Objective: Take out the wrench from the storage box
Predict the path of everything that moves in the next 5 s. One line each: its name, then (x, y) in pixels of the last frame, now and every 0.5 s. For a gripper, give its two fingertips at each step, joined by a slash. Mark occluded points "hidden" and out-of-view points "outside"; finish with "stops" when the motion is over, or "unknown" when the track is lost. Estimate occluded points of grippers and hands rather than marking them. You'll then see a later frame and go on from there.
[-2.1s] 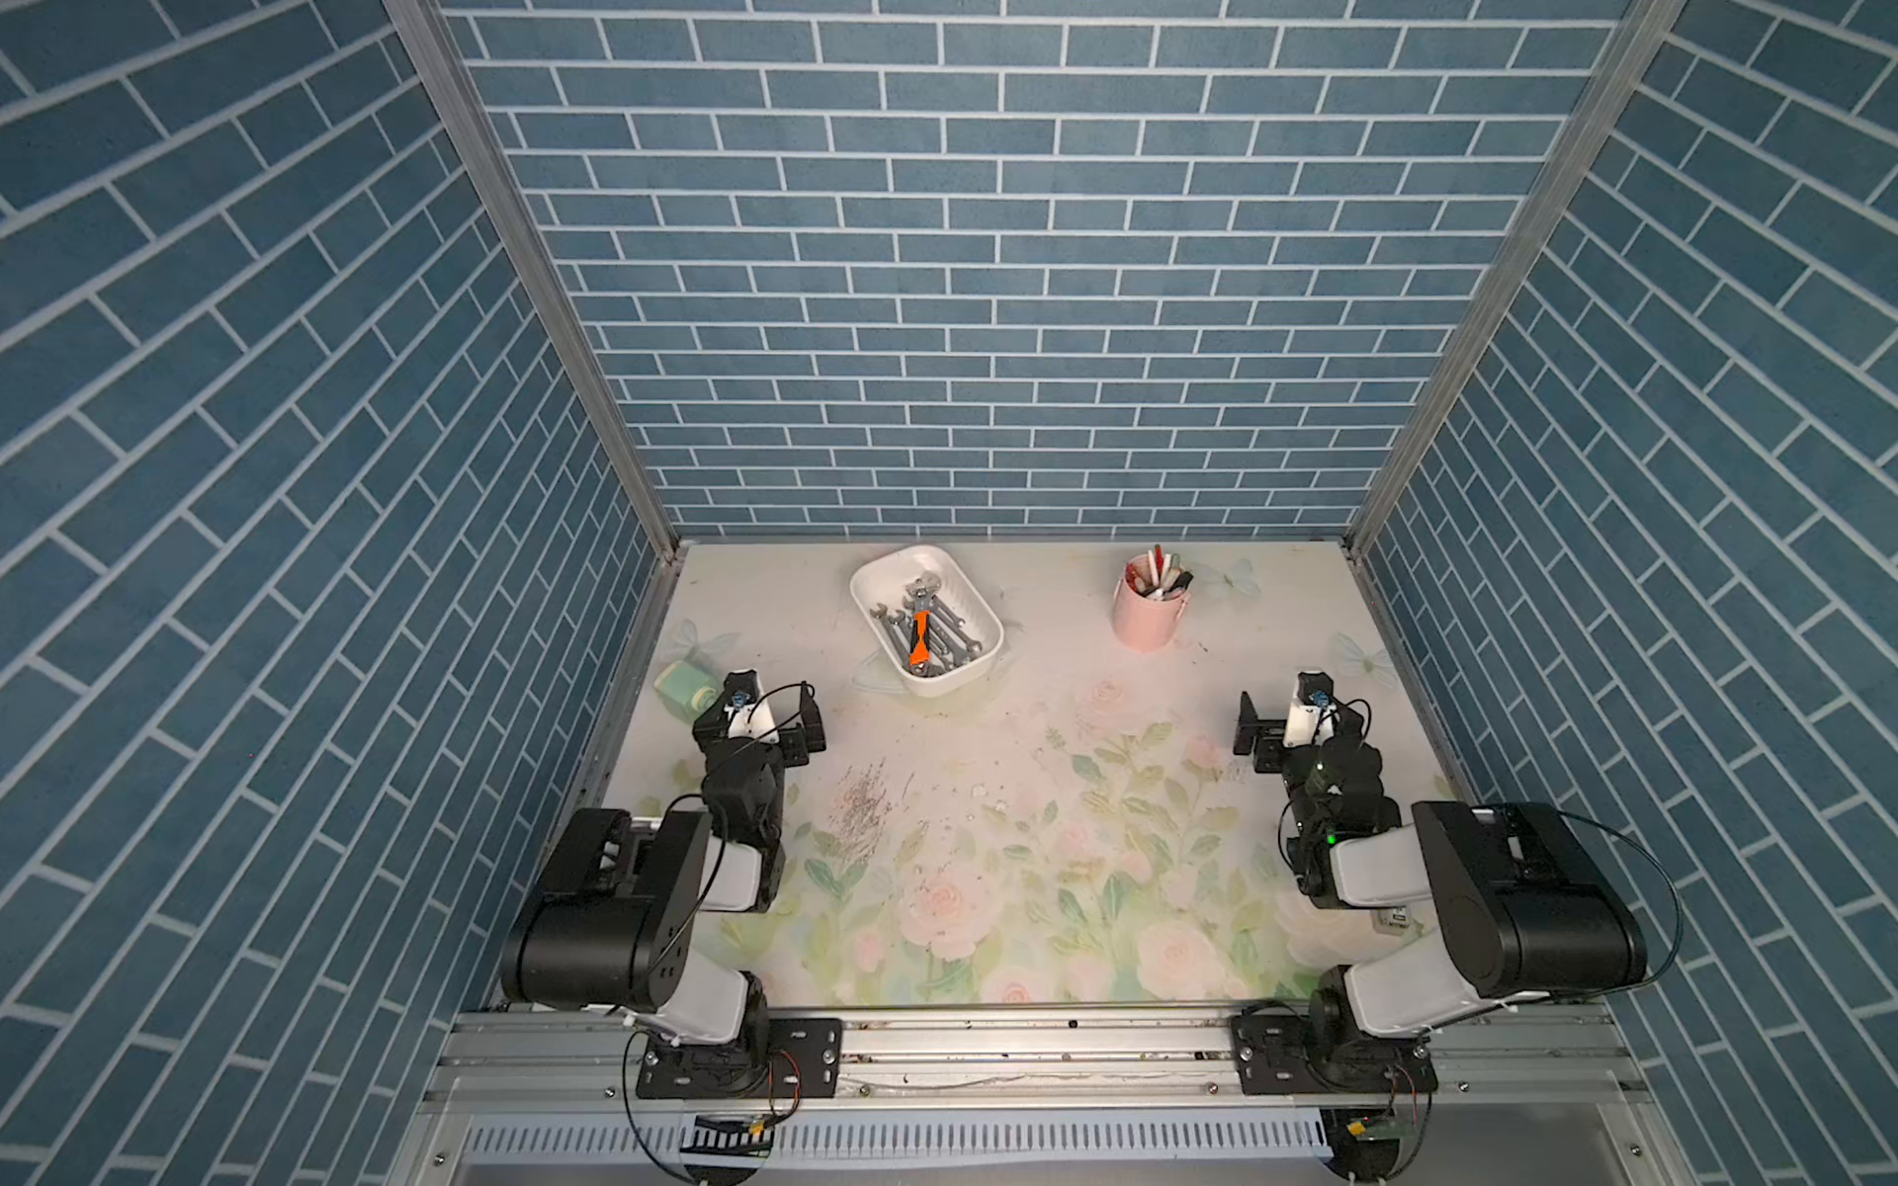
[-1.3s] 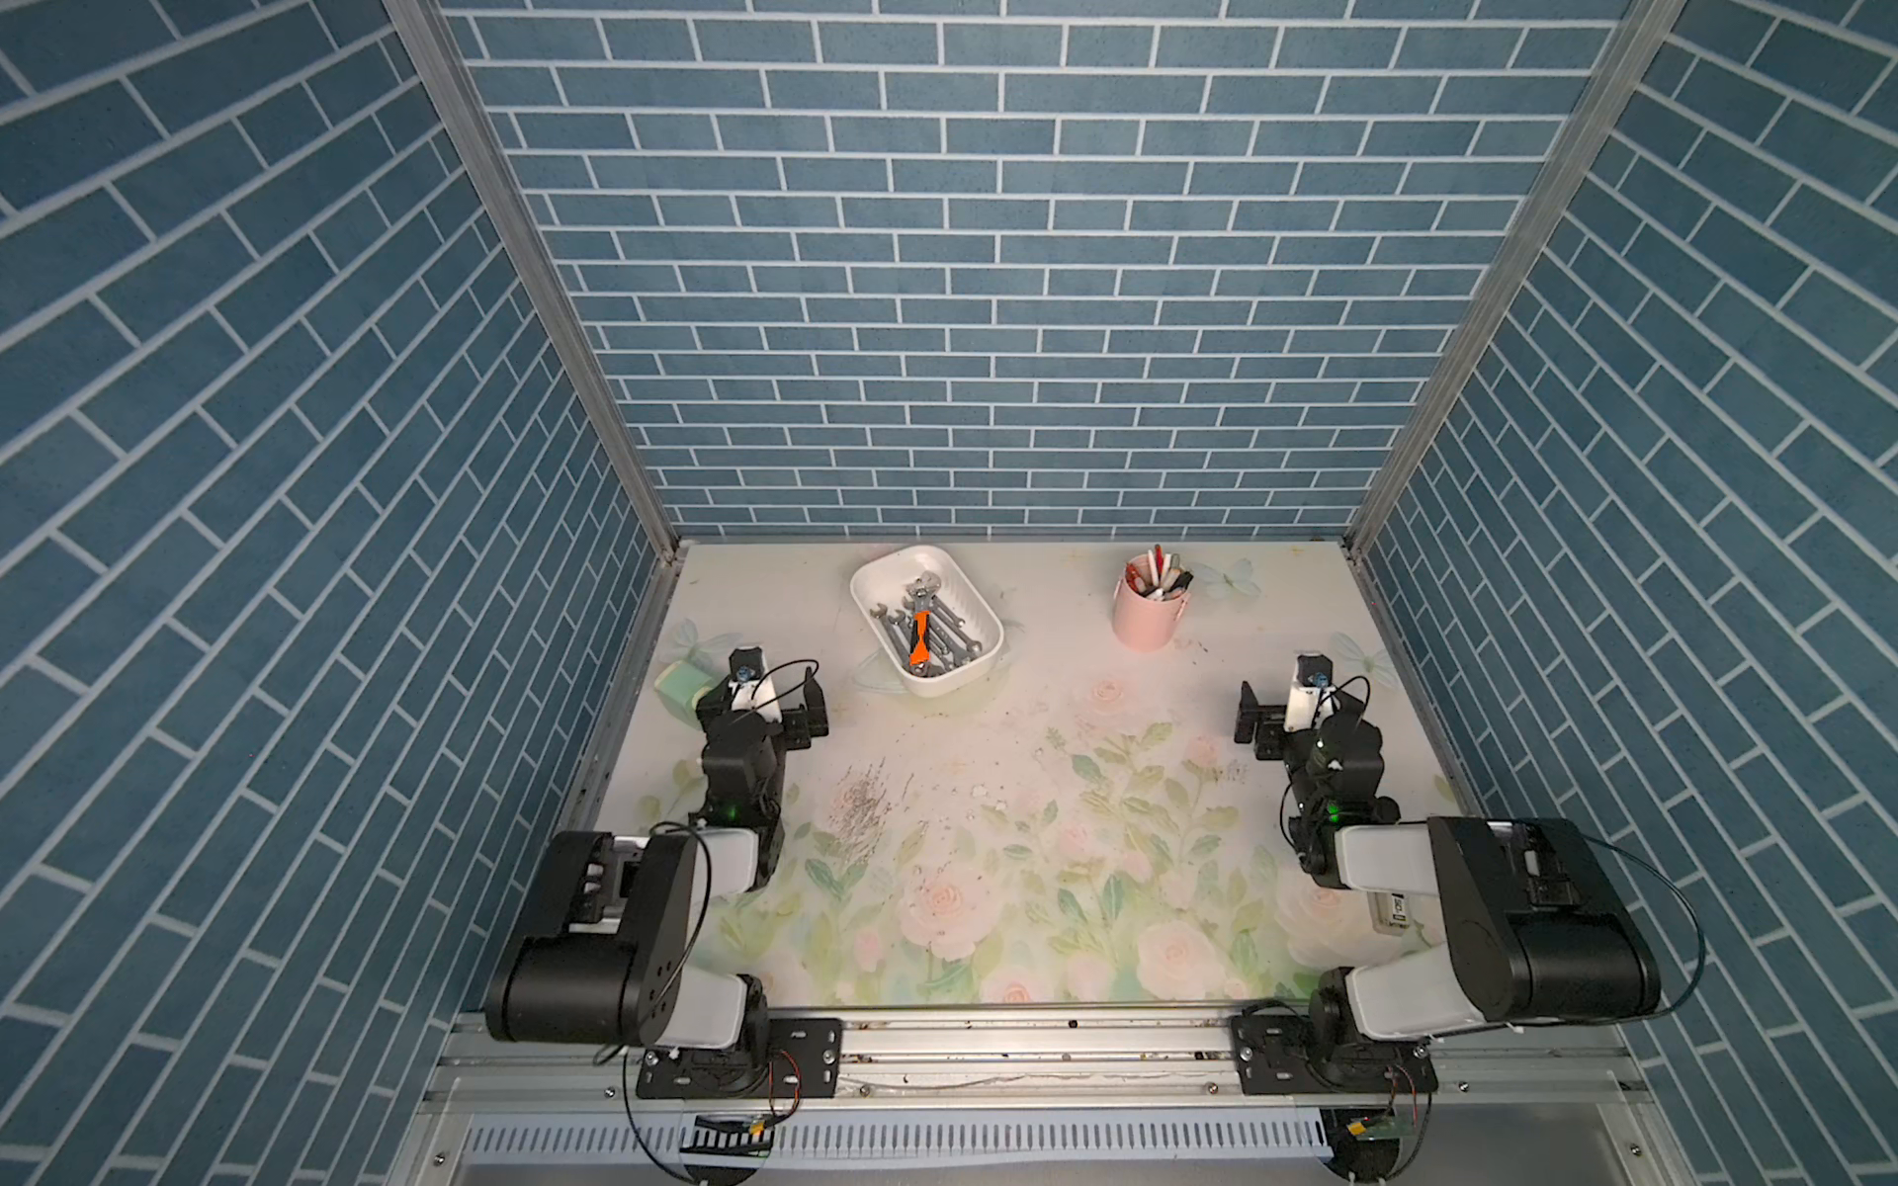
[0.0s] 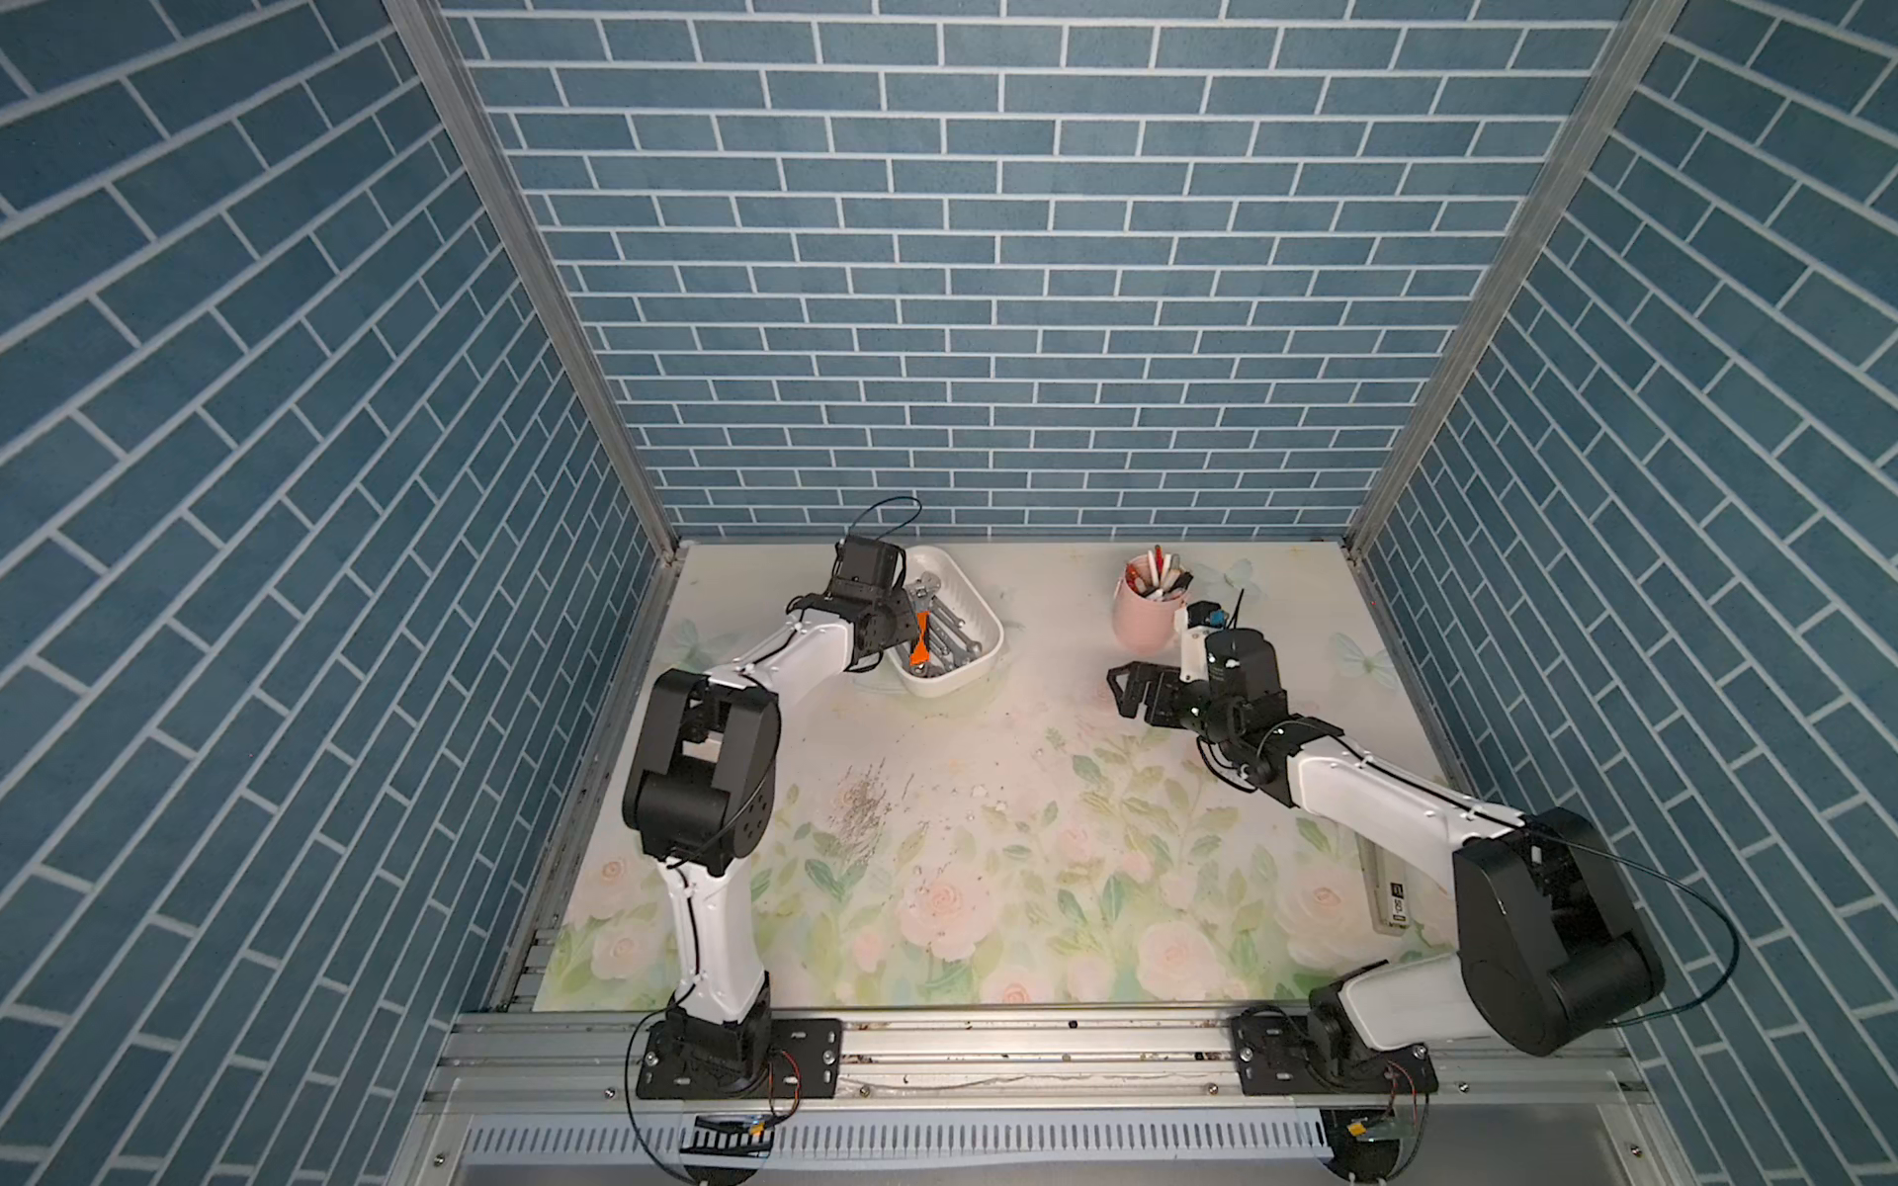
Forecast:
white storage box: (928, 617) (928, 617) (928, 617) (943, 646) (981, 707) (1004, 756) (1011, 792) stops
orange-handled adjustable wrench: (922, 623) (922, 623) (922, 623) (937, 652) (976, 713) (1002, 761) (1011, 795) stops
large silver wrench: (937, 629) (937, 629) (937, 629) (952, 661) (993, 725) (1016, 777) (1023, 812) stops
medium silver wrench: (914, 637) (914, 637) (914, 637) (928, 670) (963, 734) (983, 786) (991, 821) stops
small silver wrench: (928, 637) (928, 637) (928, 637) (943, 670) (978, 735) (1001, 789) (1008, 824) stops
robot's left gripper: (877, 627)/(903, 616) (861, 629)/(890, 617) (872, 631)/(879, 628) (882, 657)/(887, 655) (918, 711)/(923, 710) (947, 757)/(952, 757) (942, 787)/(965, 787) (950, 749)/(1006, 763) (984, 763)/(1036, 789) (992, 790)/(1020, 805) (1006, 788)/(1022, 796)
robot's right gripper: (1107, 675)/(1164, 682) (1097, 673)/(1153, 680) (1098, 675)/(1154, 683) (1097, 679)/(1153, 687) (1109, 701)/(1165, 710) (1105, 745)/(1151, 750) (1082, 781)/(1125, 785) (1085, 782)/(1133, 787) (1111, 790)/(1178, 796) (1132, 804)/(1202, 811) (1135, 803)/(1205, 811)

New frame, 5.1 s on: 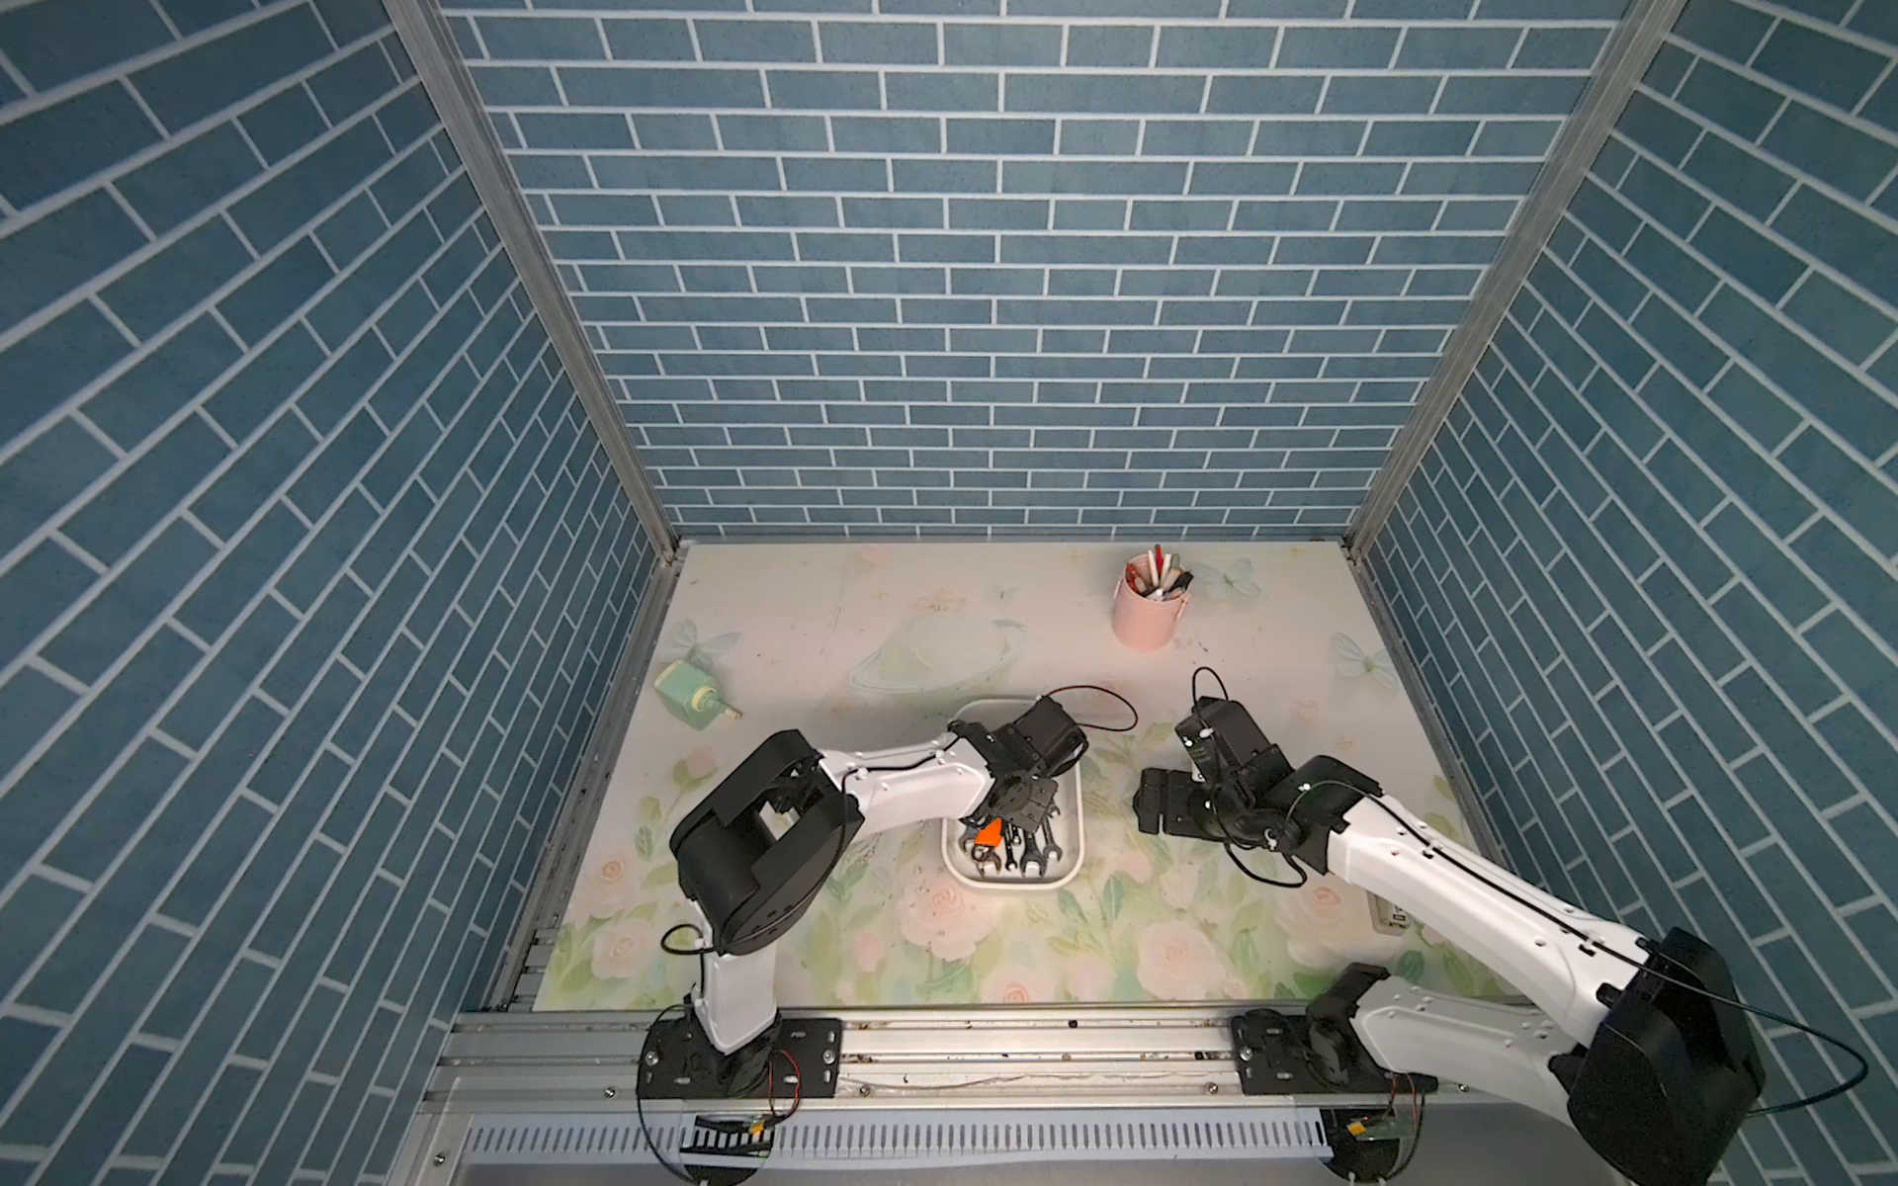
orange-handled adjustable wrench: (1011, 795) (1010, 788) (999, 761) (958, 746) (893, 765) stops
robot's left gripper: (1006, 788)/(1023, 796) (1005, 787)/(1021, 795) (1002, 750)/(1020, 757) (925, 707)/(944, 710) (877, 761)/(895, 762) (881, 773)/(899, 773) (856, 748)/(926, 746) (814, 716)/(892, 705) (786, 713)/(866, 696) stops
robot's right gripper: (1135, 803)/(1205, 811) (1136, 801)/(1205, 810) (1137, 802)/(1207, 811) (1150, 796)/(1220, 805) (1120, 801)/(1190, 806) (1084, 800)/(1153, 799) (1050, 784)/(1120, 780) (1003, 785)/(1070, 777) (993, 795)/(1037, 787) (1007, 798)/(1031, 794) (1010, 801)/(1029, 798)

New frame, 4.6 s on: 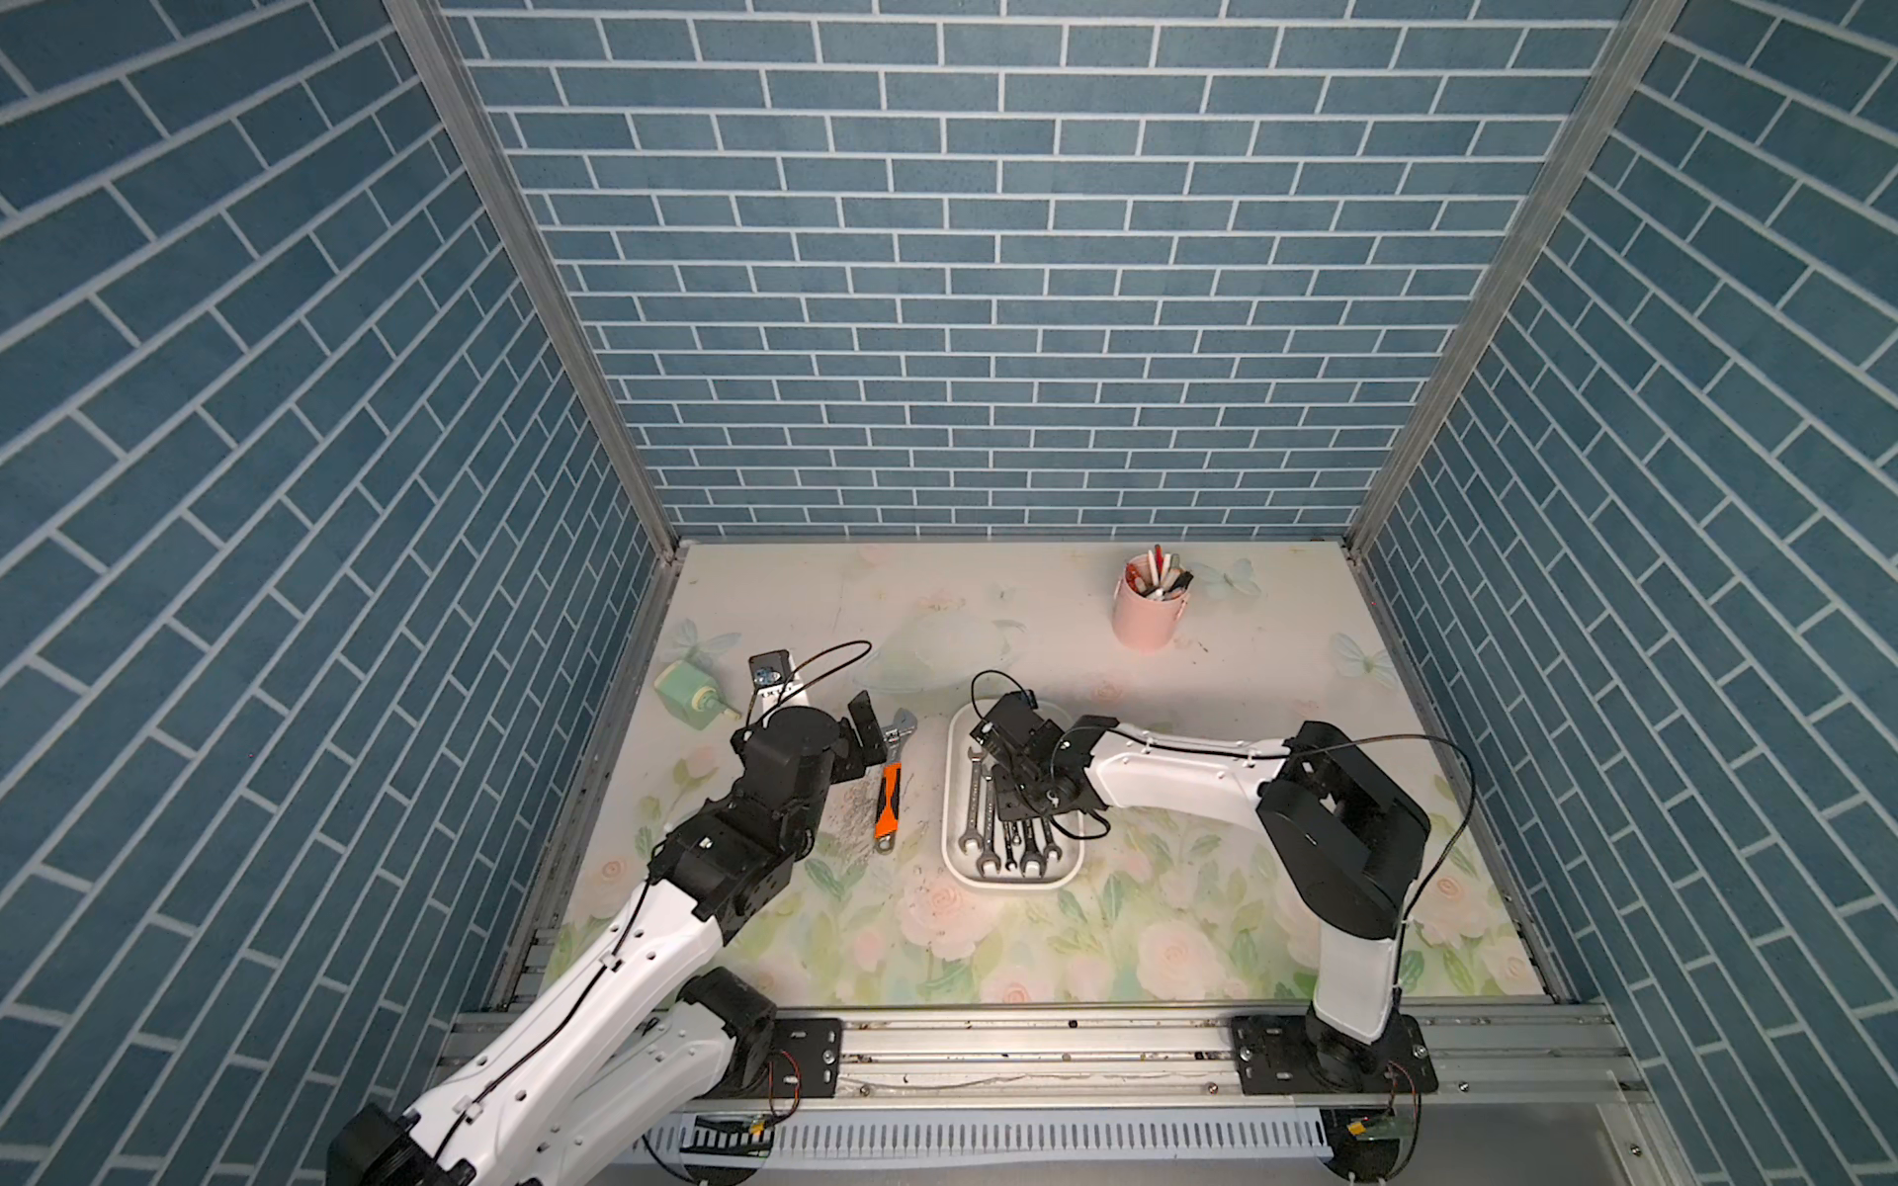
large silver wrench: (1023, 812) (1023, 812) (1023, 812) (1023, 812) (1027, 812) (1034, 800) (1056, 765) (1112, 756) (1137, 772) (1127, 784) (1118, 795)
robot's left gripper: (784, 715)/(864, 696) (784, 717)/(864, 698) (784, 717)/(864, 699) (785, 718)/(864, 699) (784, 718)/(864, 699) (785, 718)/(864, 699) (784, 718)/(864, 699) (785, 718)/(865, 700) (787, 721)/(866, 702) (790, 722)/(868, 703) (824, 716)/(900, 704)
robot's right gripper: (1008, 798)/(1029, 794) (1011, 802)/(1028, 799) (1017, 798)/(1033, 796) (1013, 798)/(1030, 796) (1017, 794)/(1027, 793) (1025, 781)/(1034, 780) (1034, 737)/(1043, 735) (1115, 710)/(1125, 710) (1131, 754)/(1140, 754) (1112, 770)/(1122, 770) (1106, 760)/(1139, 761)

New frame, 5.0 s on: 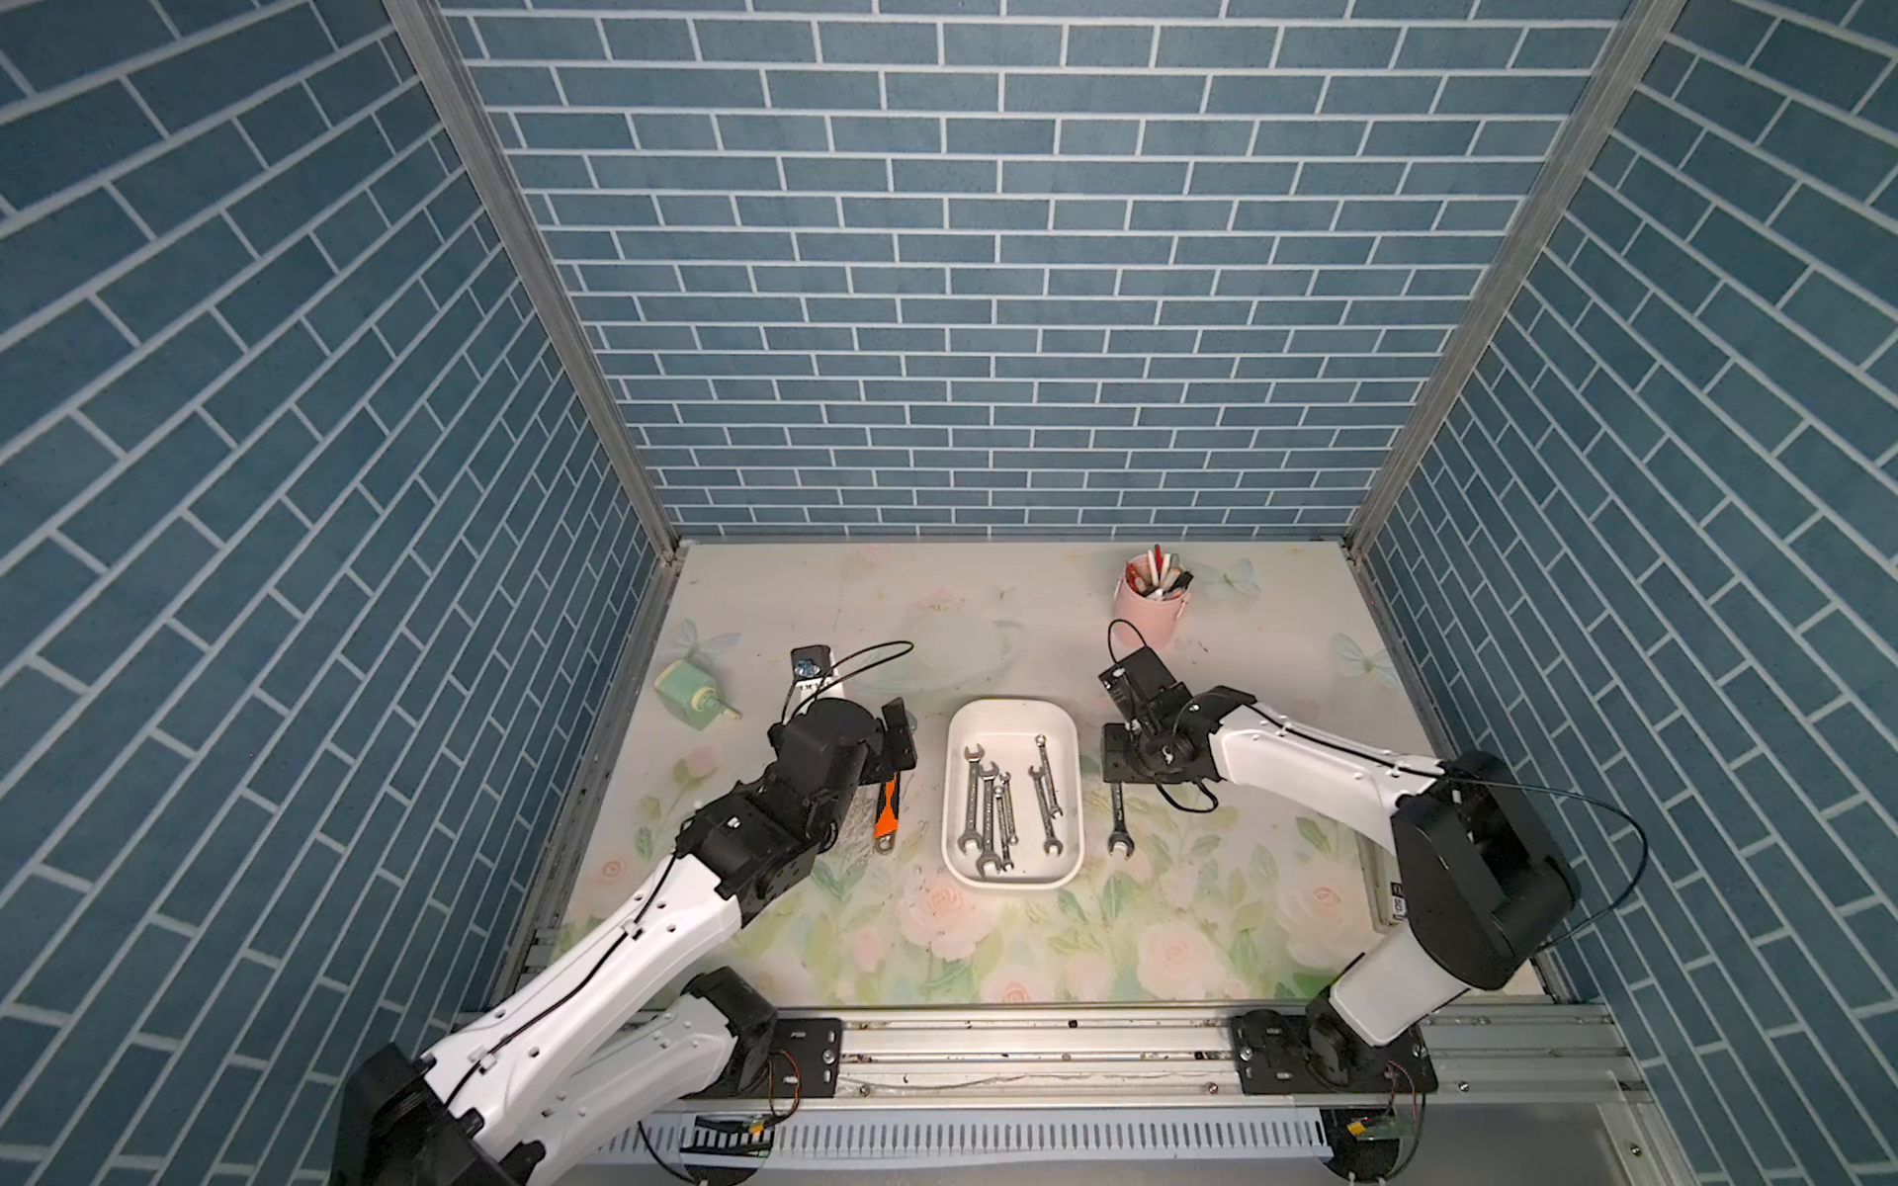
robot's left gripper: (824, 716)/(900, 704) (920, 711)/(993, 714) (981, 743)/(1042, 753) (992, 766)/(1042, 776) (984, 779)/(1017, 785) (984, 786)/(1001, 789) (978, 793)/(994, 795) (983, 800)/(998, 802) (994, 796)/(1003, 798) (995, 793)/(1004, 795) (996, 770)/(1006, 772)
robot's right gripper: (1106, 760)/(1139, 761) (1131, 735)/(1170, 738) (1160, 777)/(1201, 779) (1171, 797)/(1212, 800) stops

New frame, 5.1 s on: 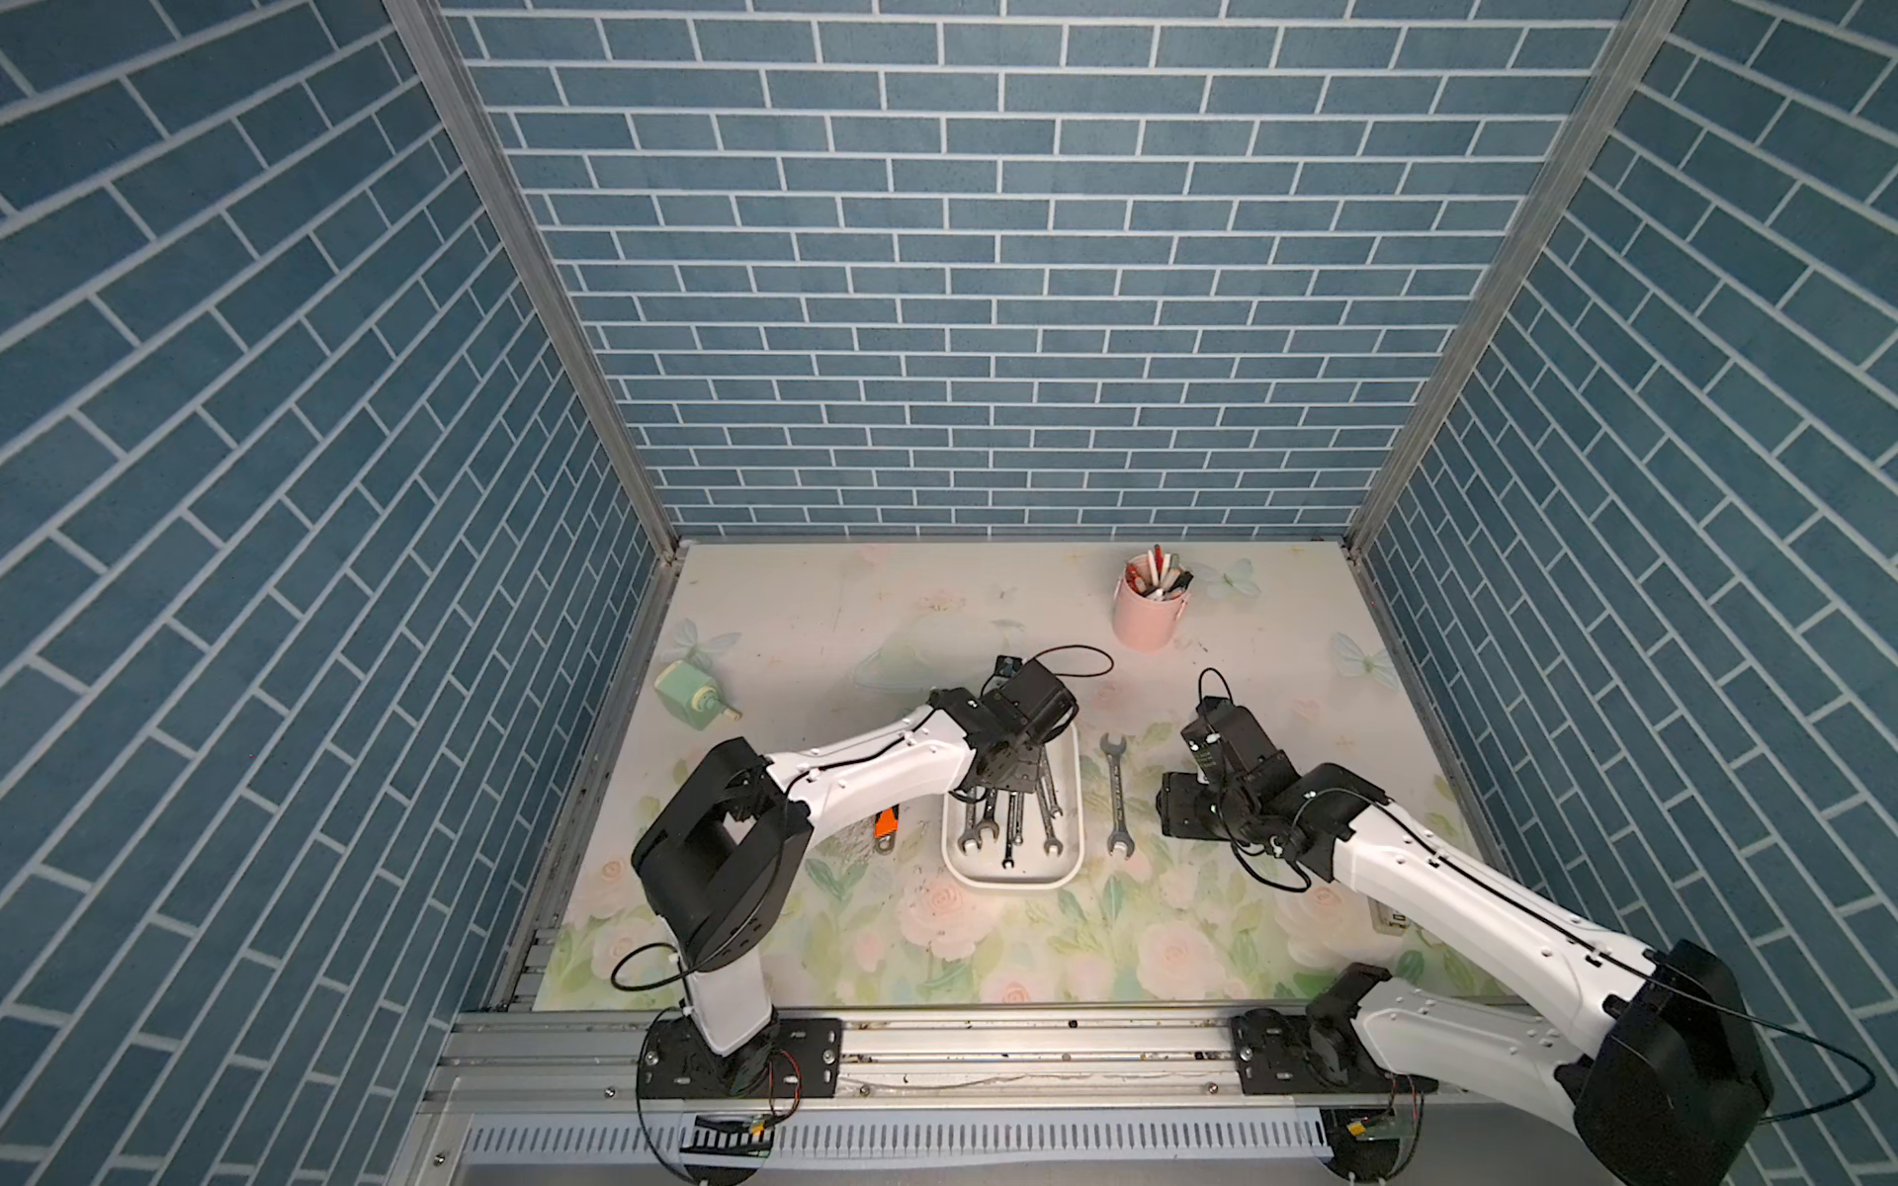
medium silver wrench: (993, 786) (959, 764) (921, 772) (919, 789) stops
robot's left gripper: (993, 759)/(1003, 760) (948, 720)/(958, 720) (903, 742)/(913, 742) (913, 773)/(923, 773) (922, 775)/(931, 774) (910, 774)/(938, 773) (920, 773)/(949, 773) (927, 776)/(956, 776) (879, 738)/(910, 736) (852, 730)/(885, 727) (853, 733)/(884, 730)
robot's right gripper: (1157, 802)/(1201, 805) (1157, 802)/(1201, 805) (1156, 801)/(1200, 804) (1154, 802)/(1198, 805) (1151, 797)/(1195, 800) (1146, 785)/(1191, 788) (1126, 769)/(1170, 772) (1058, 767)/(1099, 767) (1022, 797)/(1052, 794) (1019, 817)/(1045, 814) (1013, 815)/(1037, 812)

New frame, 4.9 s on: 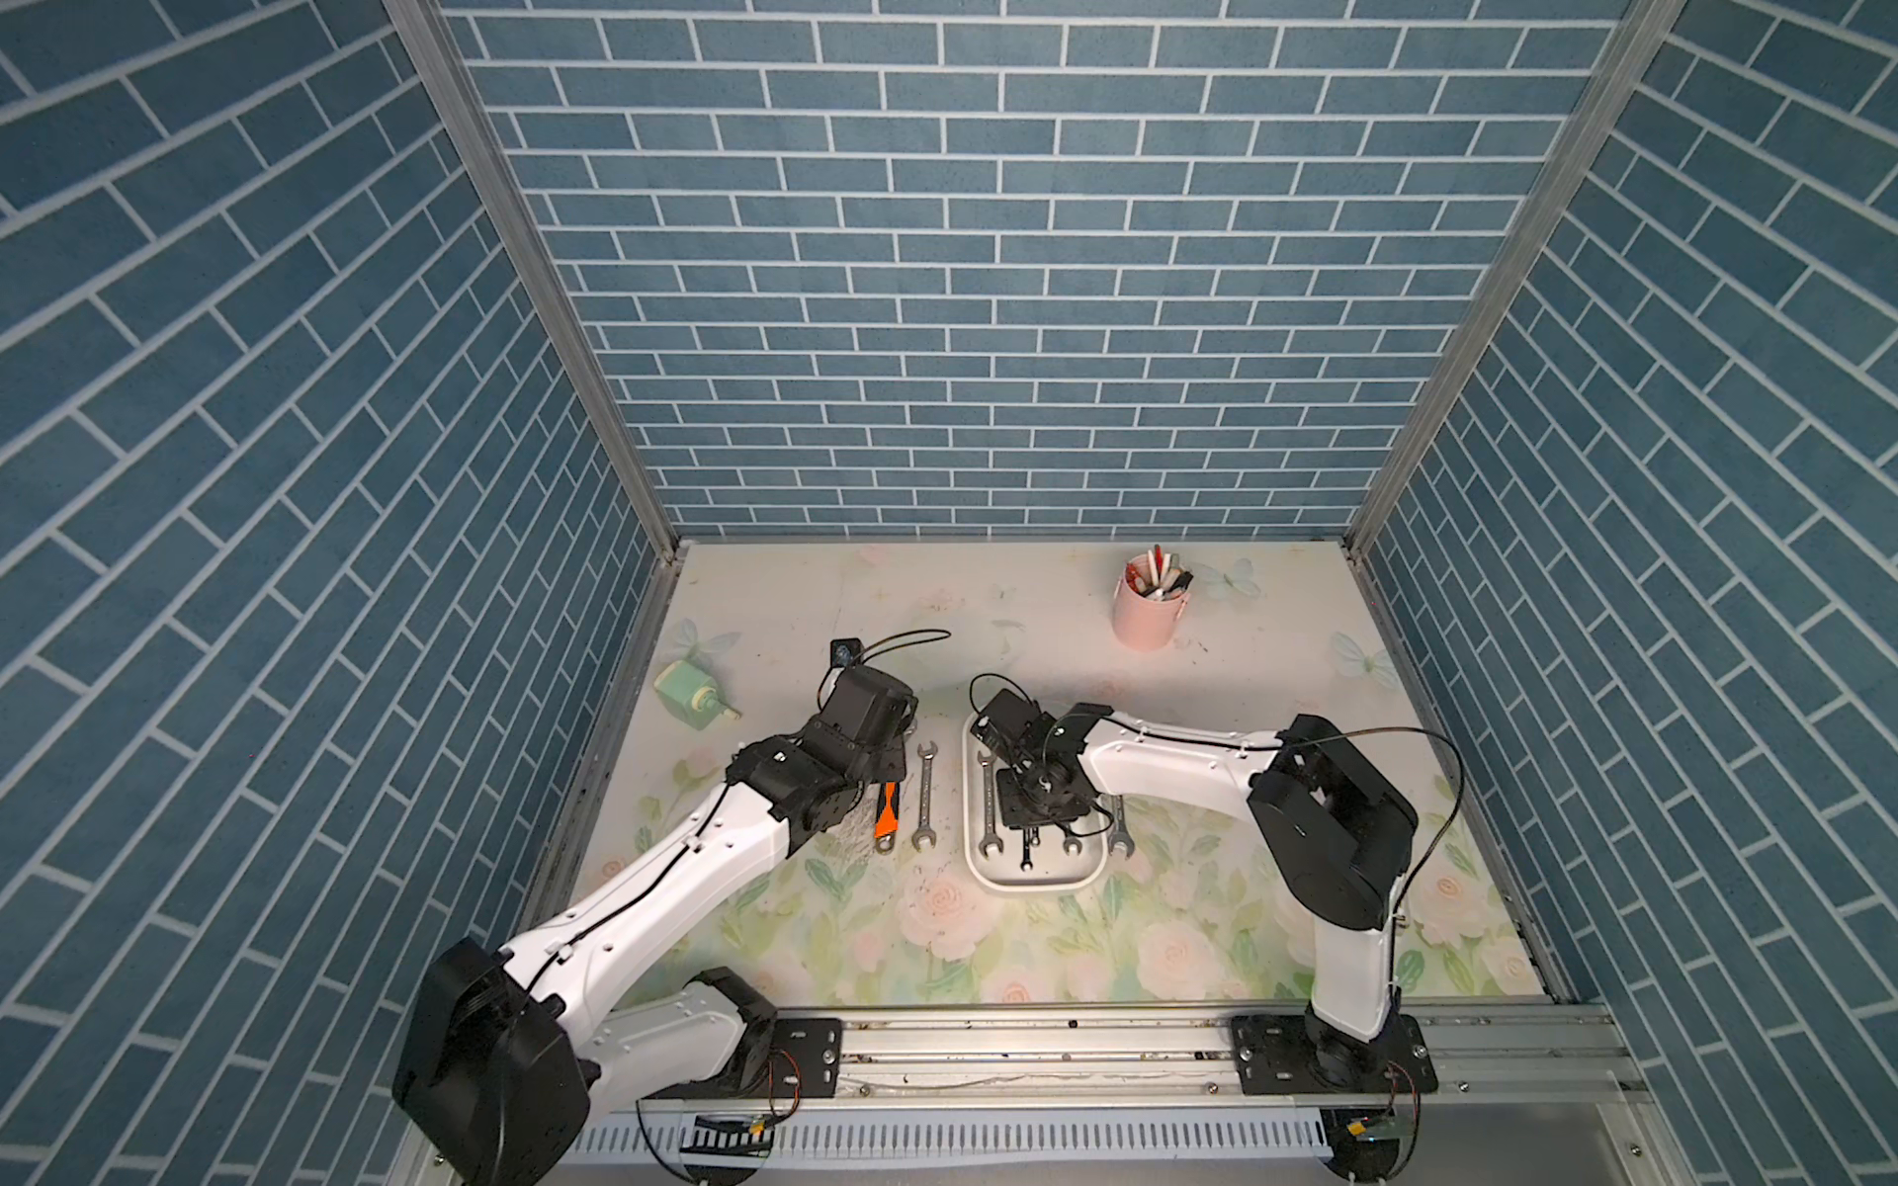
small silver wrench: (1026, 827) (1029, 827) (1029, 827) (1029, 827) (1029, 827) (1029, 819) (1035, 793) (1083, 757) (1133, 769) (1164, 790) (1158, 794)
robot's right gripper: (1013, 816)/(1038, 812) (1016, 810)/(1029, 808) (1019, 809)/(1026, 808) (1020, 807)/(1029, 806) (1019, 806)/(1029, 805) (1023, 804)/(1025, 804) (1026, 787)/(1027, 787) (1068, 730)/(1070, 730) (1156, 756)/(1157, 756) (1158, 785)/(1160, 785) (1155, 794)/(1156, 794)

